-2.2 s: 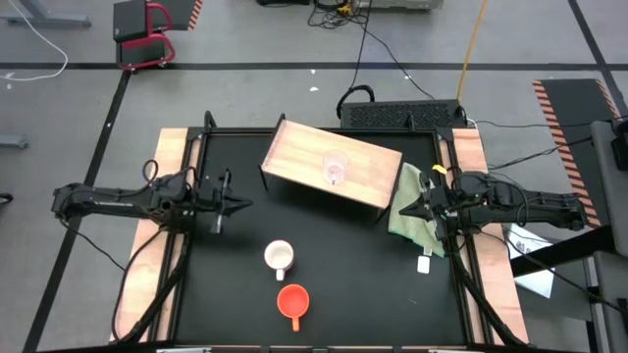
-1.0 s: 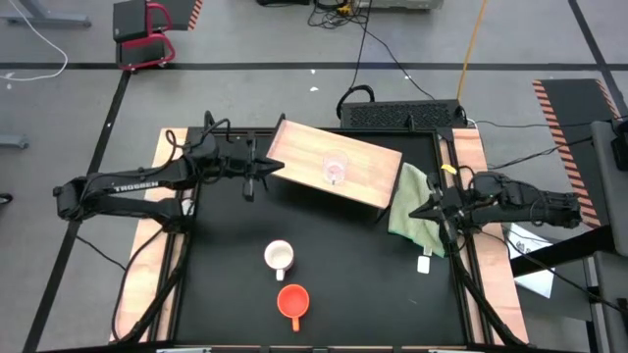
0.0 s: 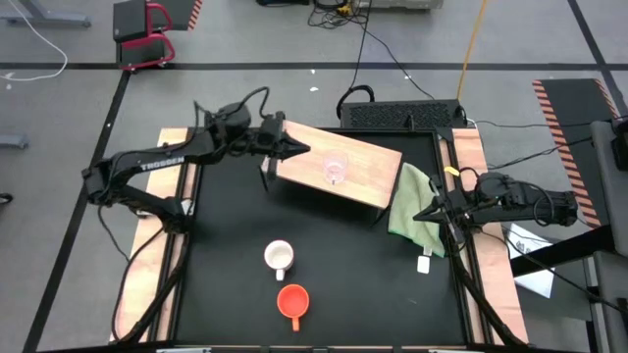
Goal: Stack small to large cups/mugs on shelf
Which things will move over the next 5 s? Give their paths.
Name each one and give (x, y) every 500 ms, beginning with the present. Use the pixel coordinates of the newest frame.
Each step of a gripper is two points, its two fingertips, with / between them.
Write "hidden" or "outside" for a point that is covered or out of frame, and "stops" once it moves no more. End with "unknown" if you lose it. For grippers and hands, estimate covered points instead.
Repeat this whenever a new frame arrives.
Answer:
left gripper: (310, 149)/(310, 147) (327, 139)/(327, 137) (336, 134)/(336, 132) (335, 140)/(335, 138) (331, 151)/(332, 149) (330, 156)/(331, 154) (327, 163)/(329, 161) (326, 165)/(329, 161) (324, 168)/(330, 161) stops

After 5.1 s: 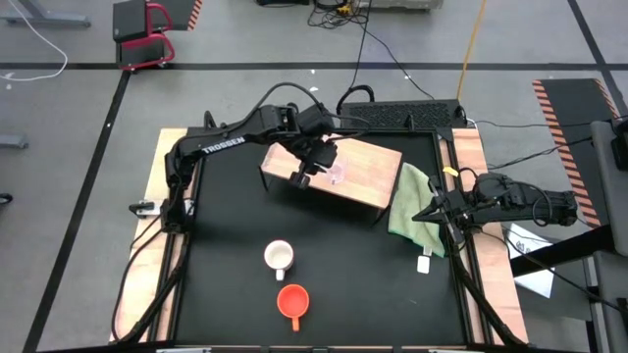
clear glass cup: (335, 169) (335, 167) (336, 166) (335, 164) (332, 160) (329, 158) (317, 154) (305, 150) (300, 149) (294, 147) (295, 150)
left gripper: (325, 173)/(333, 162) (325, 169)/(332, 160) (325, 169)/(332, 161) (325, 168)/(331, 161) (327, 166)/(329, 163) (323, 164)/(325, 161) (311, 161)/(313, 158) (298, 158)/(300, 155) (293, 155)/(295, 153) stops

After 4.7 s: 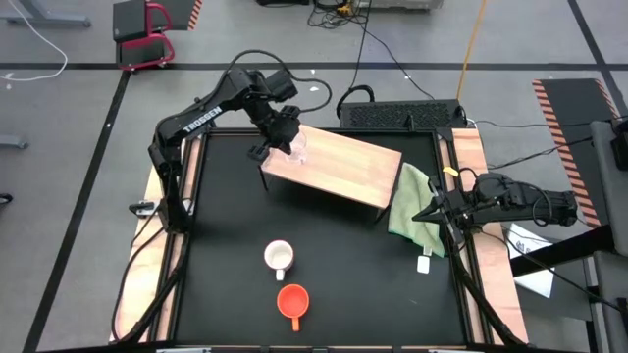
left gripper: (289, 155)/(290, 153) (289, 157)/(291, 155) (289, 157)/(291, 155) (289, 157)/(291, 155) (289, 157)/(291, 155) (289, 158)/(291, 154) (288, 159)/(292, 152) (287, 157)/(292, 151) (278, 151)/(283, 146) (265, 148)/(269, 142) (248, 145)/(251, 140)

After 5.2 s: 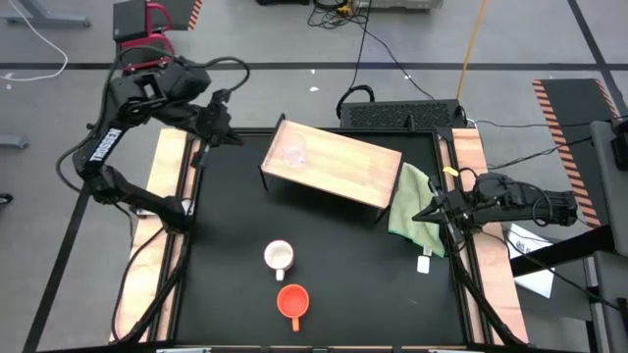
left gripper: (241, 144)/(243, 139) (230, 145)/(231, 141) (224, 152)/(224, 149) (219, 156)/(218, 154) (217, 156)/(216, 153) (234, 164)/(232, 161) (242, 181)/(241, 178) (241, 188)/(240, 185) (243, 191)/(242, 188) (245, 194)/(244, 191) (245, 198)/(245, 195)

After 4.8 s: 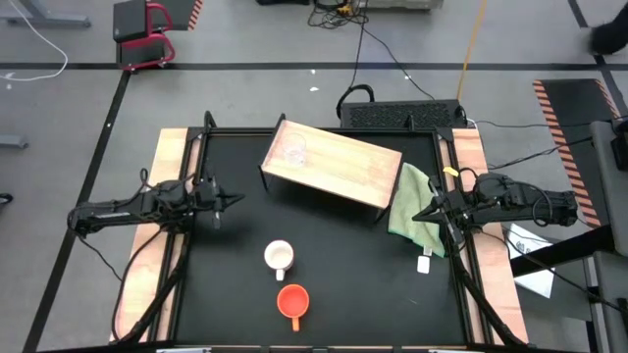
left gripper: (245, 197)/(244, 194) (245, 199)/(245, 196) (245, 203)/(245, 200) (242, 212)/(243, 209) (247, 225)/(248, 222) (251, 237)/(252, 234) (254, 249)/(255, 246) (259, 268)/(261, 264) (267, 276)/(269, 273) (277, 283)/(279, 280) (287, 289)/(289, 286)

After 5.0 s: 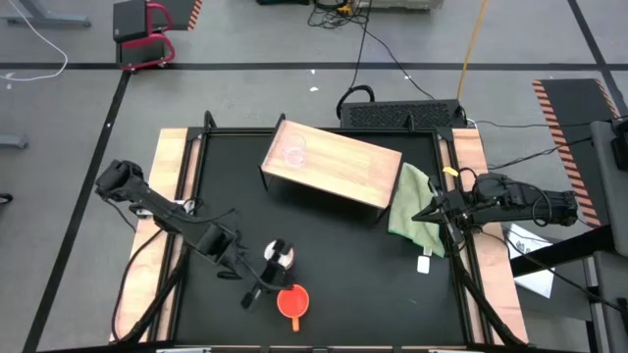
left gripper: (287, 289)/(289, 286) (294, 298)/(299, 292) (292, 302)/(304, 289) (289, 302)/(301, 289) (284, 301)/(297, 288) (281, 301)/(294, 288) (281, 300)/(293, 288) (281, 299)/(292, 288) (281, 297)/(290, 289) (283, 295)/(289, 289) (284, 292)/(289, 288)

